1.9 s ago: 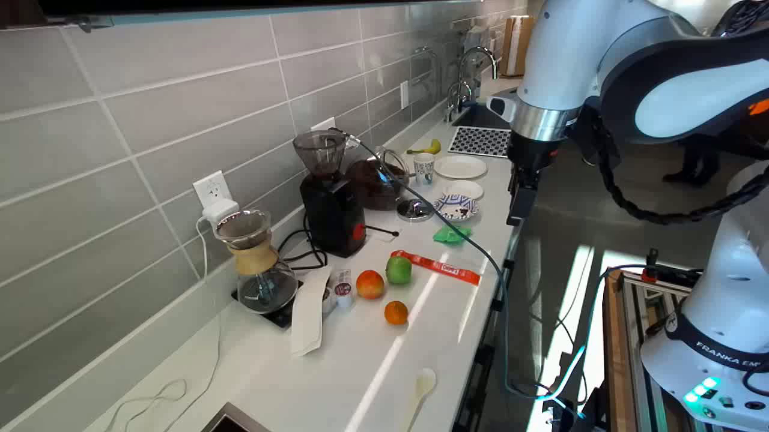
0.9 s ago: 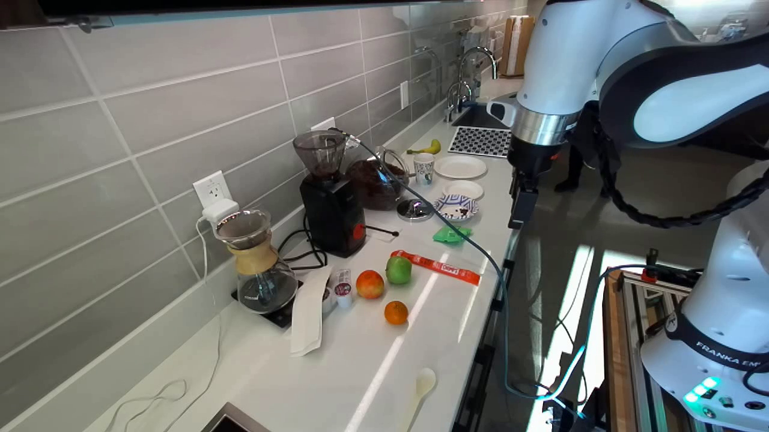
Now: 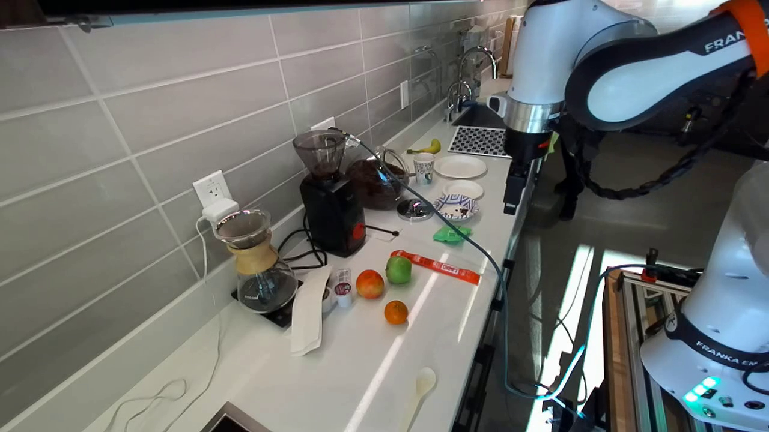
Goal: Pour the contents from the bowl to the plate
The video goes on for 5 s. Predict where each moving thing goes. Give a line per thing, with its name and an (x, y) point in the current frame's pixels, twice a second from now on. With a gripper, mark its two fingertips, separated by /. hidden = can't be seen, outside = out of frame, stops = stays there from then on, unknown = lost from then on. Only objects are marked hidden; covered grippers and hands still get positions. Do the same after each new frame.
gripper: (516, 187)/(510, 212) (519, 188)/(508, 209) (519, 179)/(507, 196) (516, 180)/(508, 197) (515, 181)/(508, 199) (515, 181)/(508, 199) (517, 178)/(510, 195) (522, 176)/(513, 191) (524, 177)/(516, 191) (513, 175)/(506, 189) (491, 180)/(485, 194)

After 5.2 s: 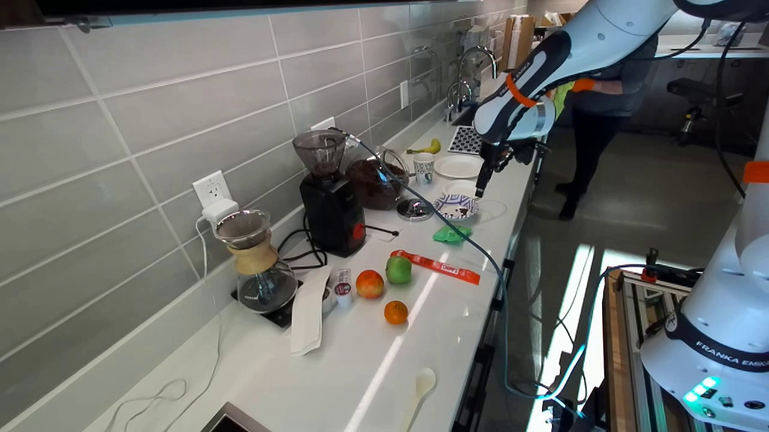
gripper: (486, 182)/(480, 196) (482, 183)/(476, 198) (477, 188)/(470, 203) (476, 186)/(468, 199) (479, 185)/(469, 197) (479, 185)/(468, 197) (474, 190)/(463, 202) (471, 197)/(461, 207) (466, 203)/(463, 206) stops

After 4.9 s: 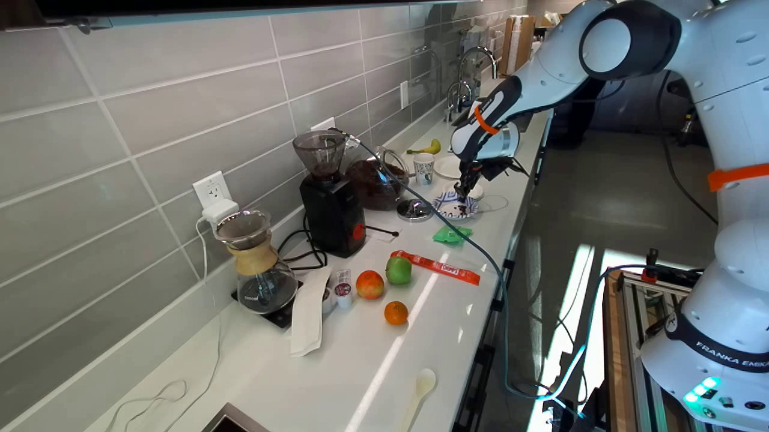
blue and white patterned bowl: (455, 205) (456, 202) (459, 196) (468, 178) (469, 162) (467, 163) (466, 161) (466, 159) (465, 156) (464, 153) (463, 149)
dark coffee beans: (459, 211) (459, 207) (463, 200) (470, 182) (473, 169) (470, 176) (467, 174) (465, 171) (464, 168) (463, 166) (462, 172)
gripper: (463, 201)/(463, 201) (464, 197)/(464, 197) (468, 191)/(468, 192) (478, 172)/(477, 173) (479, 156)/(479, 156) (478, 156)/(477, 156) (481, 148)/(480, 148) (478, 150)/(477, 150) (474, 145)/(473, 145) stops

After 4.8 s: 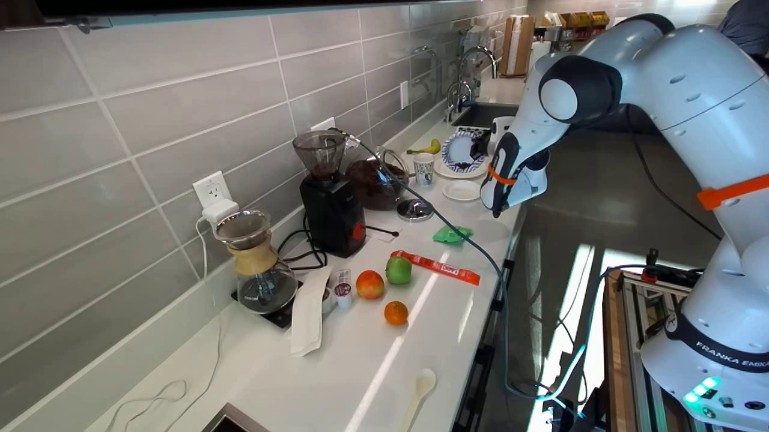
blue and white patterned bowl: (464, 151) (463, 146) (462, 142) (464, 140) (472, 141) (476, 143) (475, 157) (471, 174) (468, 187) (466, 199) (464, 207)
dark coffee beans: (463, 166) (462, 182) (461, 189) stops
gripper: (473, 141)/(473, 141) (474, 136)/(474, 136) (472, 127)/(471, 128) (472, 128)/(472, 128) (483, 128)/(483, 129) (489, 132)/(489, 132) (485, 146)/(484, 146) (487, 174)/(486, 175) (486, 186)/(485, 186) (478, 199)/(478, 199) (480, 199)/(475, 200)

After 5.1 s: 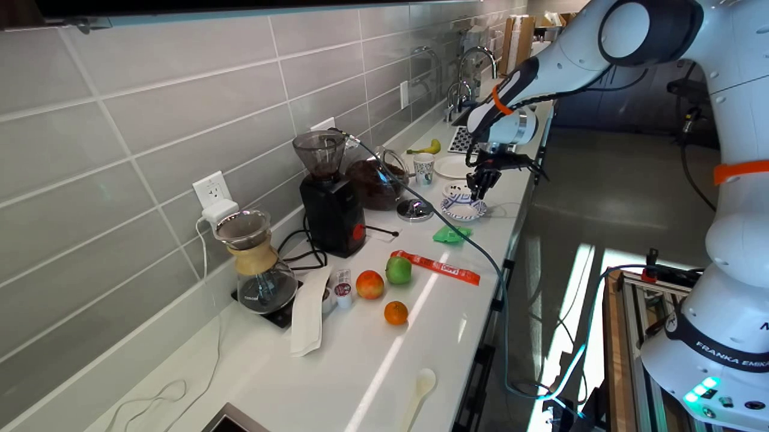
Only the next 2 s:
gripper: (481, 199)/(474, 200) (486, 189)/(469, 192) (490, 166)/(472, 171) (493, 150)/(480, 159) (495, 145)/(484, 156)

